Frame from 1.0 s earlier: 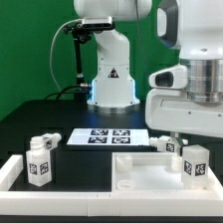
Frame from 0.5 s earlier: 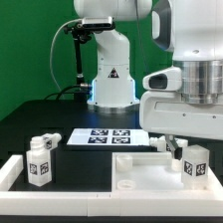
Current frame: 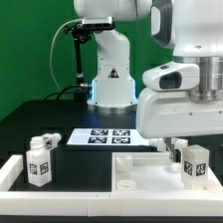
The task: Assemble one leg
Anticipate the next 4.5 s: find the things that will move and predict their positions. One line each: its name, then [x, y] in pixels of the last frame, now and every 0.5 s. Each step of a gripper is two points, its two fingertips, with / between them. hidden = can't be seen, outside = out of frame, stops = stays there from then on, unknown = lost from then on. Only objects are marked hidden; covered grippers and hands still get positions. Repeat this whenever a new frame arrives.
white table leg with tags: [195, 168] [196, 168] [196, 168] [196, 168] [195, 167] [195, 167] [196, 167] [193, 167] [190, 167] [187, 167]
white square tabletop: [163, 173] [163, 173] [163, 173] [163, 173] [163, 173] [163, 173] [163, 172] [160, 172] [157, 172] [154, 172]
gripper: [180, 161]/[218, 158] [185, 161]/[212, 159] [188, 159]/[206, 160] [189, 157]/[200, 163] [182, 156]/[211, 163] [178, 159]/[219, 160] [185, 161]/[215, 157] [187, 161]/[205, 161] [179, 159]/[197, 162] [174, 155]/[210, 159]

